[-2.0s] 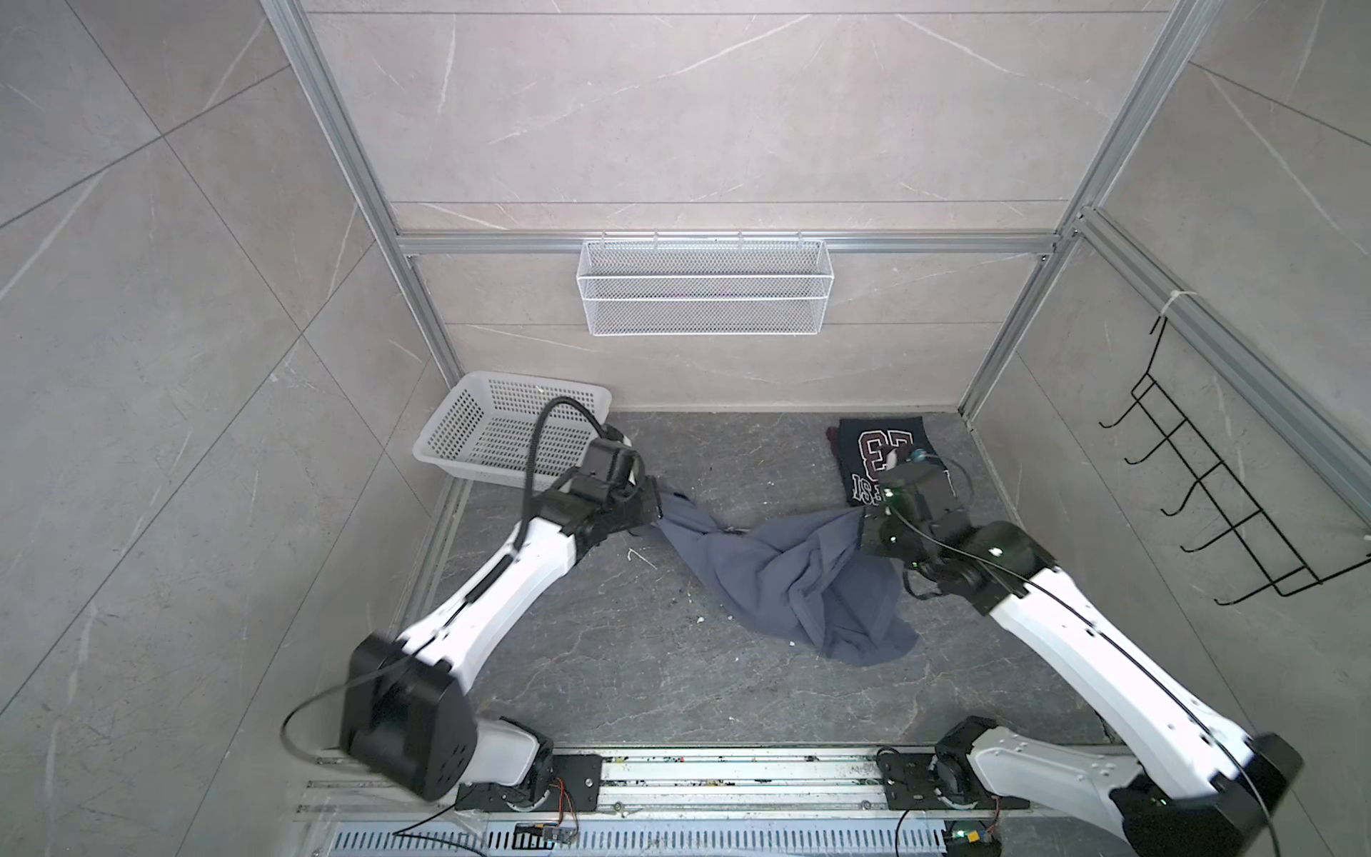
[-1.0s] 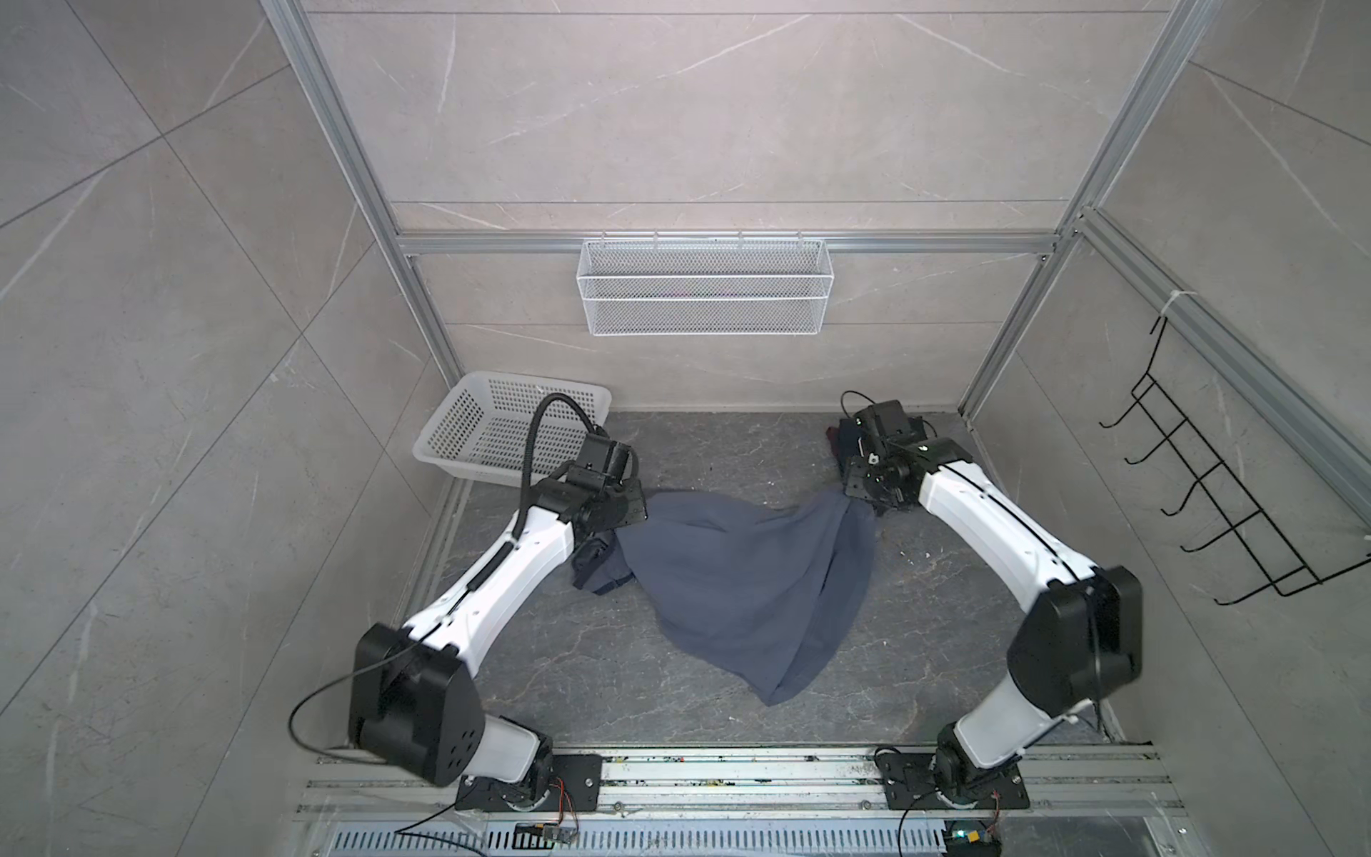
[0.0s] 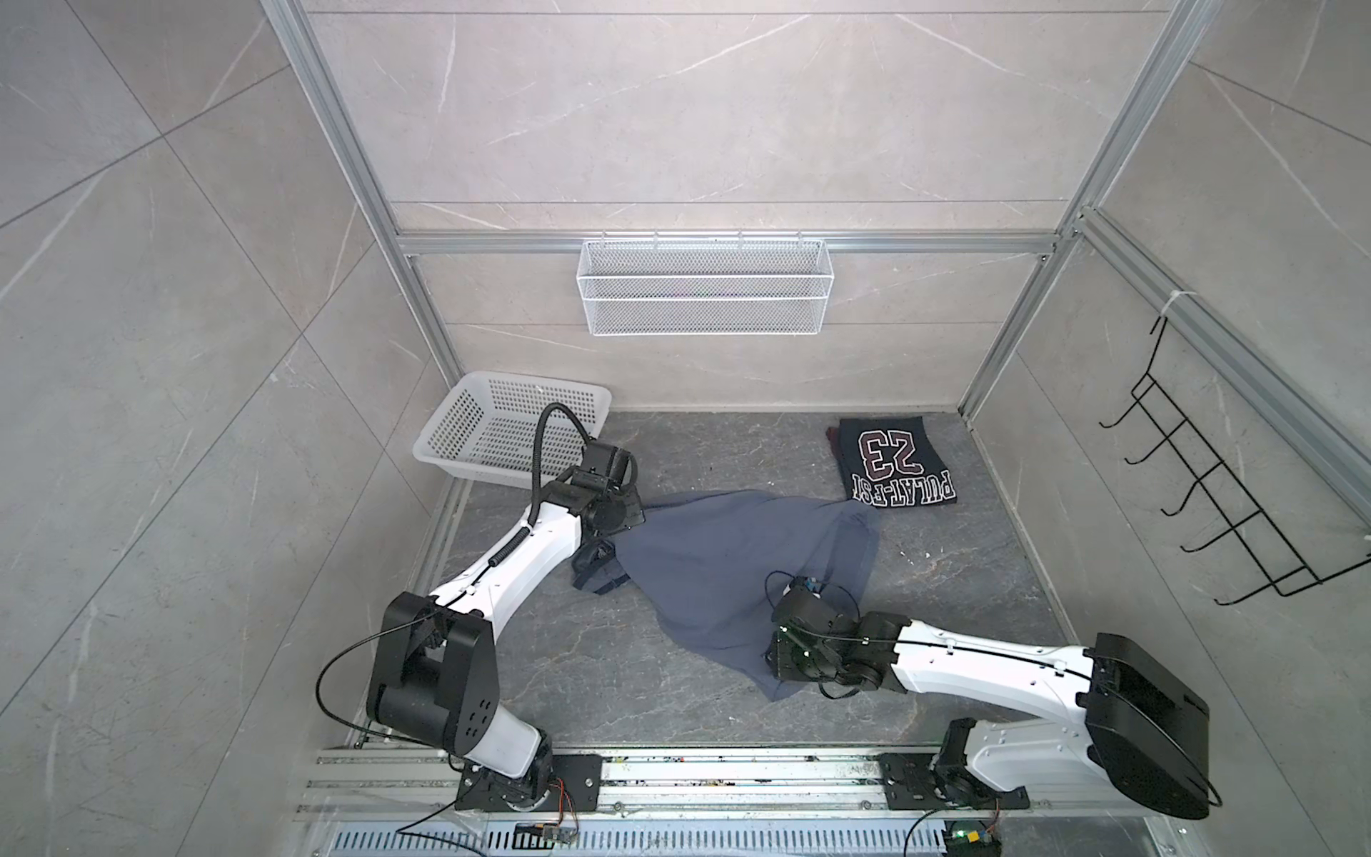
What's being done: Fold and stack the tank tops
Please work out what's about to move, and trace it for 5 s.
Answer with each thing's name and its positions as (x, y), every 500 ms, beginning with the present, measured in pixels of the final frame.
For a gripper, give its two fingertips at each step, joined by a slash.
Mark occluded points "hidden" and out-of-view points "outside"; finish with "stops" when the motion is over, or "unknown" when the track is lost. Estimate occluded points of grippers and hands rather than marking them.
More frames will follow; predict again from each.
blue-grey tank top: (741, 578) (738, 580) (710, 579) (692, 576) (719, 567) (752, 572) (751, 576) (750, 578) (759, 574) (780, 571) (791, 576)
robot's left gripper: (625, 516)/(625, 516) (610, 513)/(610, 513) (580, 502)/(580, 502) (551, 474)/(551, 474) (602, 449)/(602, 449) (676, 474)/(684, 472) (671, 475)/(697, 473) (685, 518)/(710, 517) (689, 517)/(714, 514) (693, 511)/(717, 509) (723, 508)/(743, 510)
robot's right gripper: (767, 659)/(788, 660) (790, 624)/(790, 624) (788, 589)/(788, 589) (809, 566)/(810, 566) (870, 513)/(870, 513) (864, 501)/(865, 501) (867, 519)/(891, 529) (863, 568)/(885, 581) (862, 579)/(863, 580) (929, 568)/(929, 569) (932, 583)/(933, 583)

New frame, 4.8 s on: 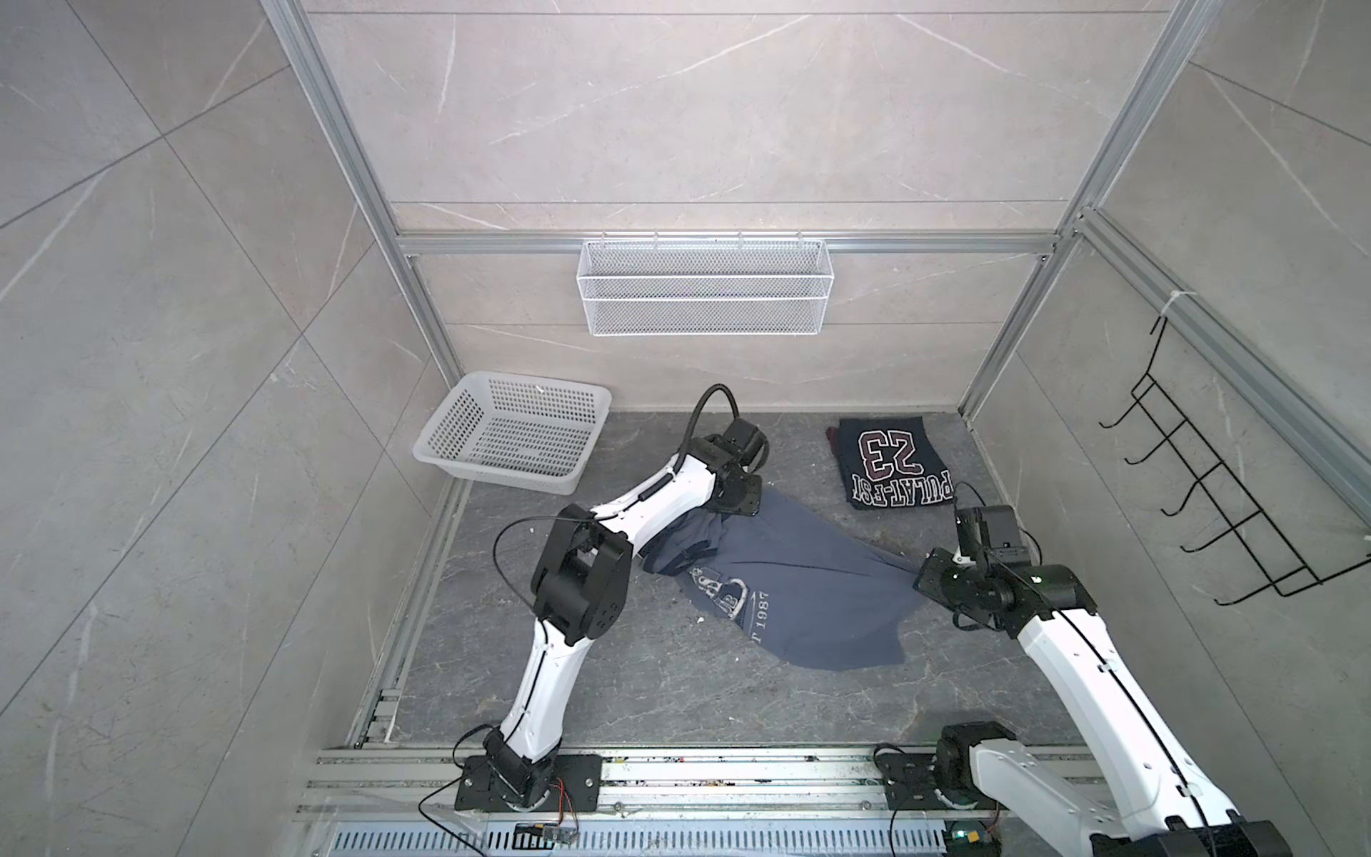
blue-grey tank top: (791, 576) (791, 576) (791, 577) (794, 560) (771, 458) (754, 557) (754, 557) (754, 557) (754, 557) (765, 548) (718, 591)
robot's left gripper: (731, 506)/(750, 507) (721, 512)/(734, 513) (728, 518)/(730, 518) (699, 464)/(699, 464) (632, 418)/(632, 418) (660, 594)/(677, 591) (661, 596)/(681, 592) (666, 601)/(678, 598) (673, 594)/(674, 594) (623, 507)/(623, 507) (609, 544)/(609, 544)
robot's right gripper: (931, 582)/(932, 583) (932, 583)/(933, 583) (932, 584)/(933, 584) (940, 545)/(940, 545) (923, 458)/(924, 458) (894, 591)/(894, 592) (898, 598)/(902, 599) (900, 596)/(903, 598) (901, 596)/(903, 596) (931, 546)/(933, 546) (845, 548)/(850, 549)

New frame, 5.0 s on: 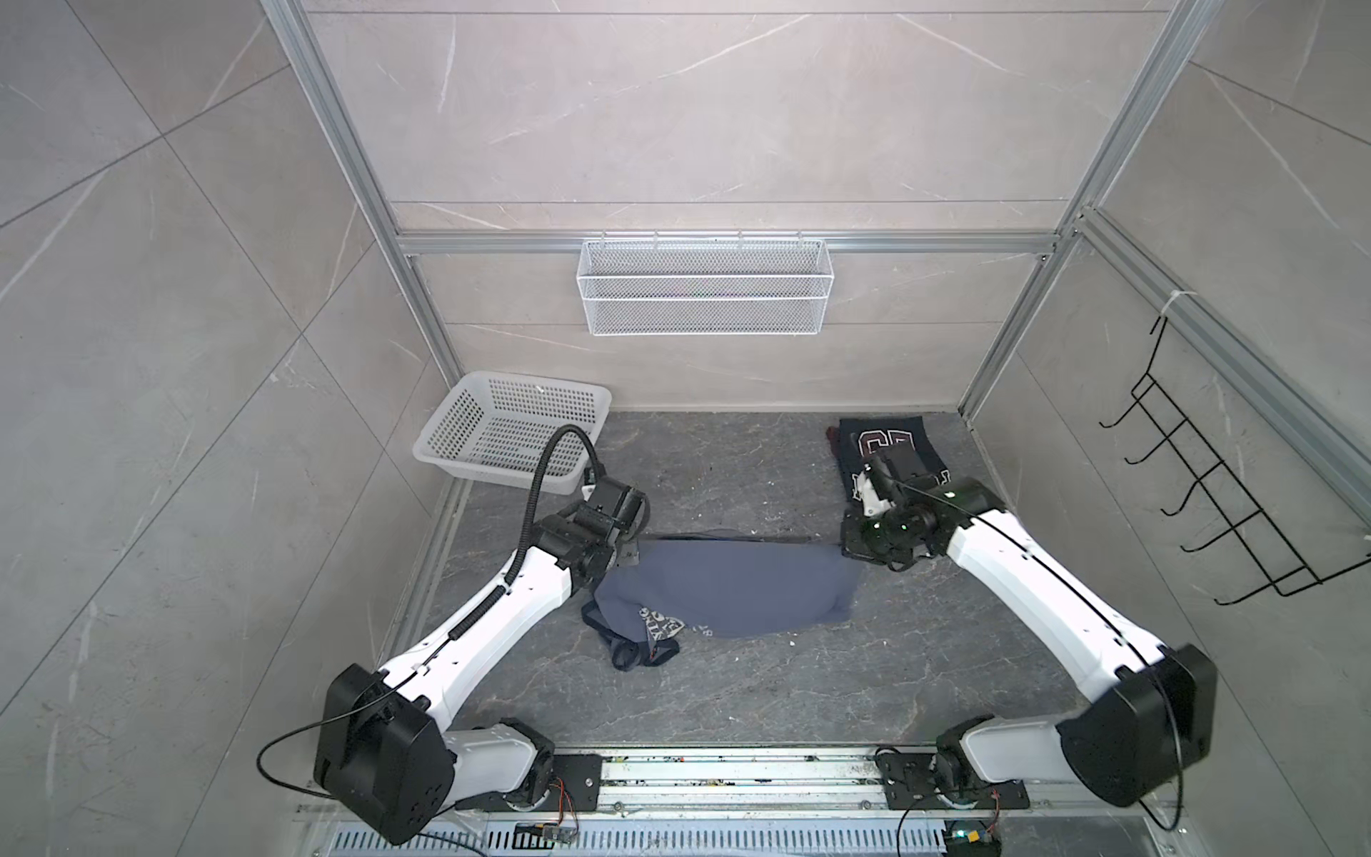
blue-grey tank top: (718, 591) (713, 591) (713, 591) (713, 591) (713, 591) (718, 572) (728, 523) (756, 559) (754, 458) (749, 501) (744, 543)
robot's left gripper: (609, 544)/(609, 544) (582, 582)/(582, 582) (588, 582)/(588, 582) (589, 581)/(589, 581) (591, 581)/(591, 581) (592, 574)/(592, 574) (554, 476)/(554, 476) (610, 489)/(610, 489) (626, 341)/(626, 341) (622, 423)/(622, 423) (634, 651)/(634, 651)
robot's right gripper: (845, 548)/(850, 549) (852, 565)/(875, 575) (826, 588)/(840, 598) (823, 583)/(839, 596) (823, 583)/(829, 589) (833, 562)/(833, 563) (923, 470)/(924, 470) (934, 479)/(934, 479) (922, 337)/(923, 337) (898, 420)/(899, 420) (877, 624)/(877, 625)

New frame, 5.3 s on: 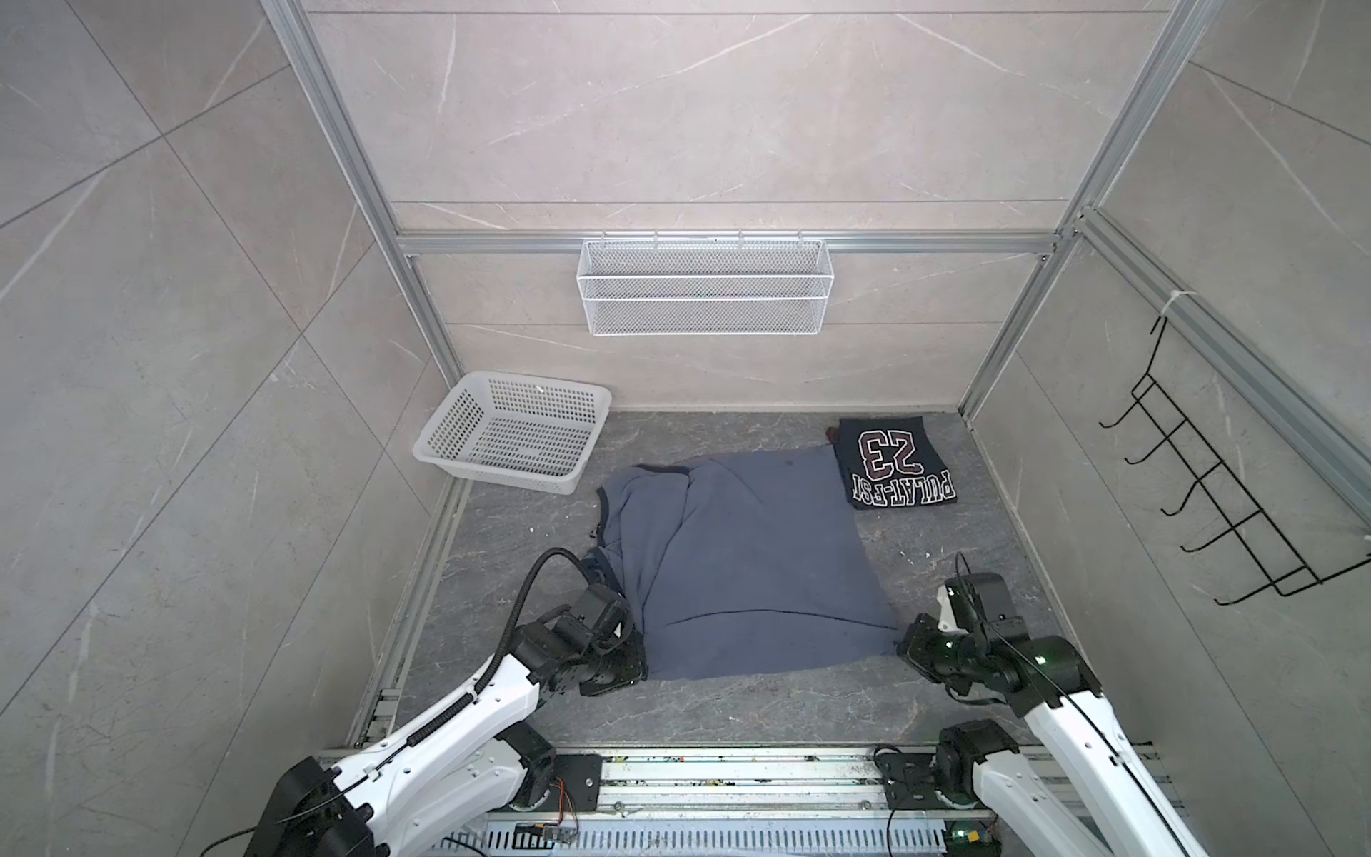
blue-grey tank top: (741, 568) (745, 576) (745, 576) (745, 576) (757, 556) (766, 534) (770, 509) (772, 447) (743, 427) (734, 524) (731, 573)
robot's left gripper: (644, 673)/(645, 673) (628, 654)/(628, 654) (634, 673)/(650, 669) (643, 672)/(657, 669) (653, 665)/(653, 665) (612, 509)/(612, 509) (596, 400)/(596, 400) (621, 316)/(621, 316) (616, 368)/(616, 368) (652, 613)/(652, 613) (647, 682)/(651, 681)
robot's right gripper: (899, 650)/(900, 650) (922, 659)/(922, 660) (921, 654)/(921, 655) (921, 654)/(921, 655) (921, 653)/(922, 653) (966, 543)/(967, 544) (1009, 421)/(1010, 421) (939, 309)/(939, 309) (920, 365)/(921, 366) (892, 589)/(892, 590) (912, 668)/(921, 678)

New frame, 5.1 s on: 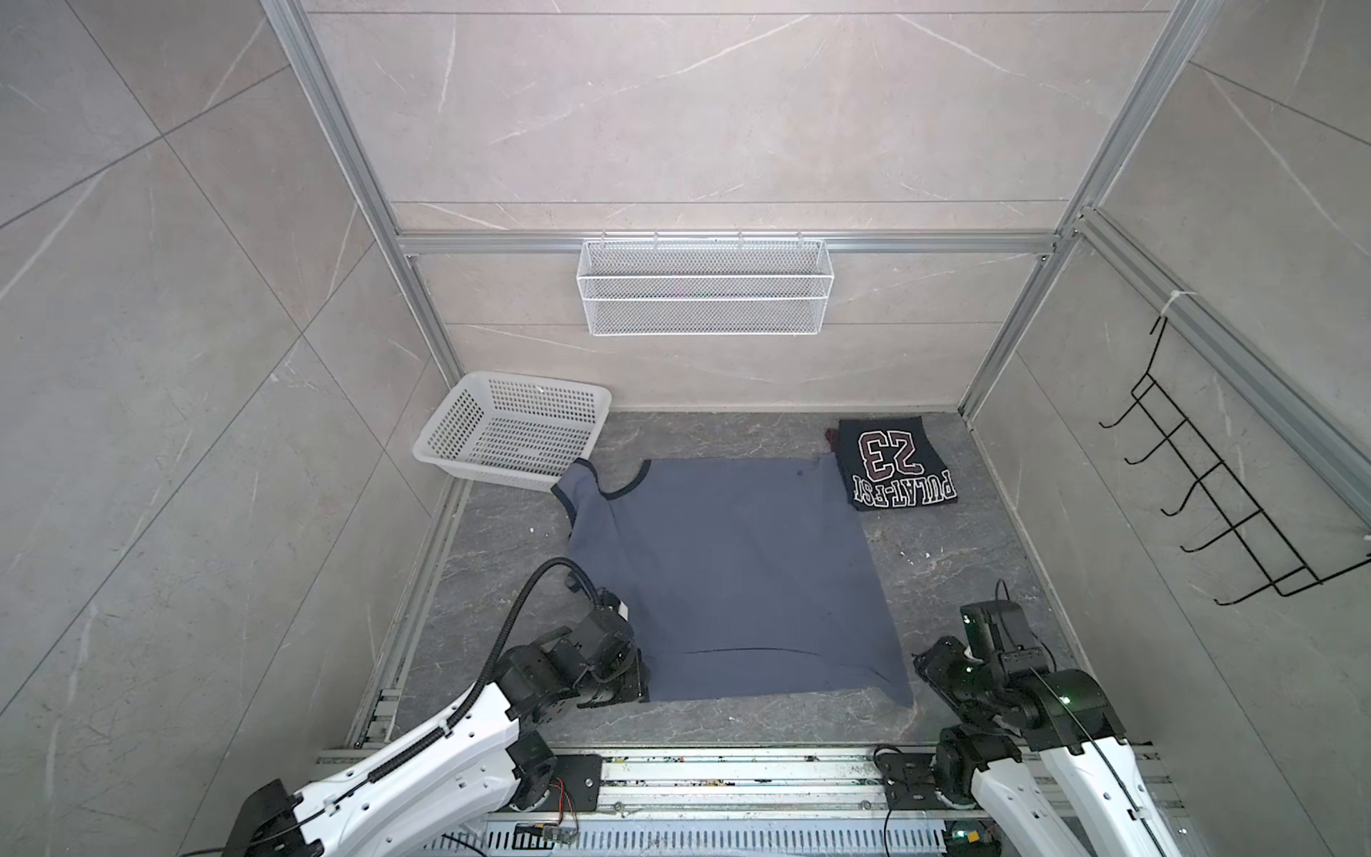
robot's left gripper: (637, 681)/(647, 679) (655, 618)/(684, 613) (682, 655)/(714, 651) (688, 678)/(725, 677) (554, 594)/(585, 571) (559, 615)/(573, 600) (573, 600)/(575, 598) (535, 597)/(535, 597) (525, 624)/(539, 607) (536, 623)/(545, 612) (525, 617)/(525, 617)
robot's right gripper: (917, 662)/(939, 685) (889, 616)/(922, 643) (827, 630)/(858, 649) (866, 625)/(897, 651) (869, 613)/(900, 636) (862, 610)/(893, 631) (859, 612)/(891, 634) (866, 610)/(898, 631) stops

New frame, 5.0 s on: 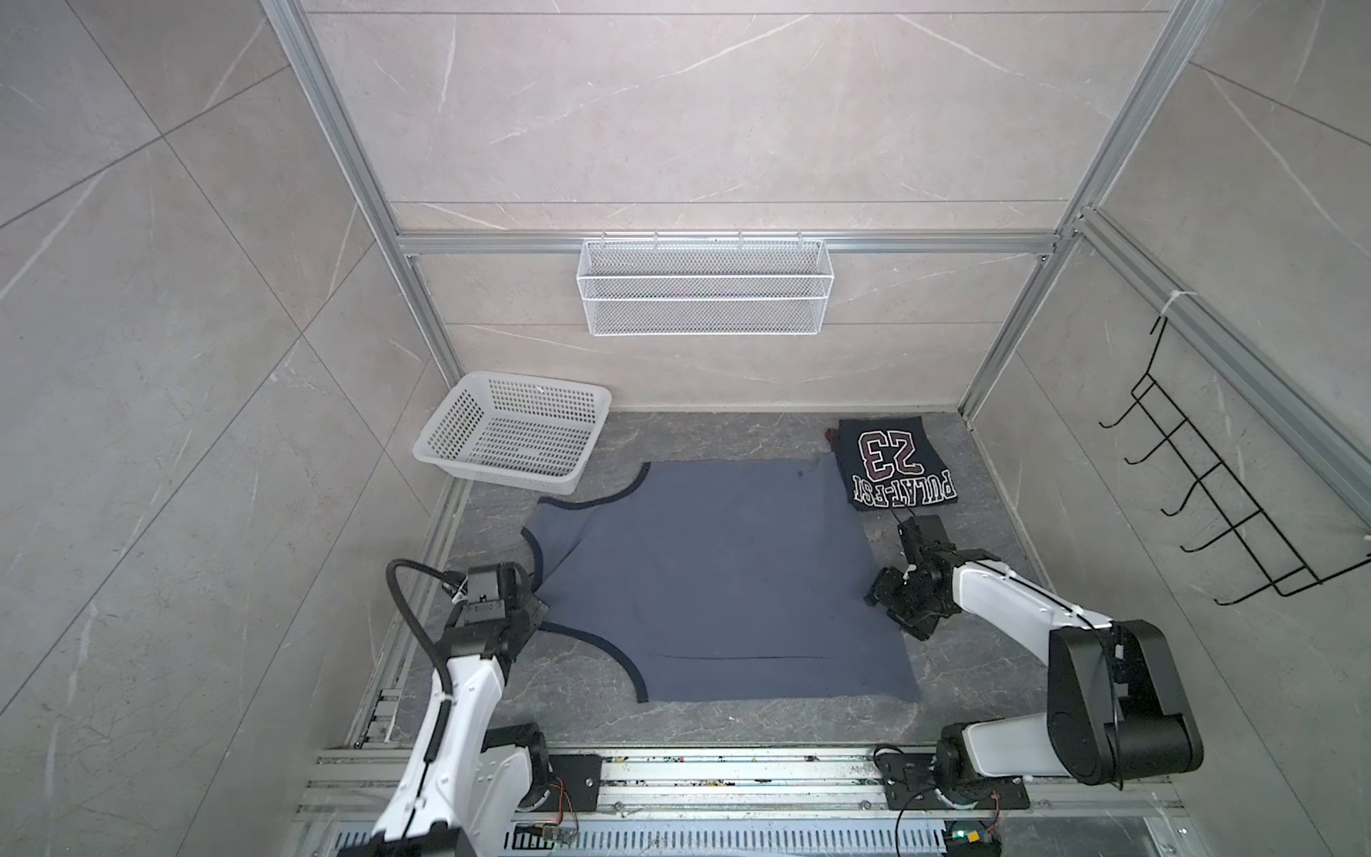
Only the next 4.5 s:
robot's left gripper: (525, 617)/(525, 617) (515, 660)/(519, 652) (492, 673)/(498, 658) (553, 633)/(573, 608) (547, 572)/(562, 555) (533, 548)/(545, 532) (516, 551)/(537, 525) (499, 667)/(514, 637) (517, 617)/(518, 614) (479, 650)/(494, 620)
robot's right gripper: (868, 603)/(899, 625) (868, 602)/(899, 624) (875, 582)/(906, 604) (828, 576)/(860, 592) (826, 579)/(858, 593) (847, 585)/(878, 603) stops

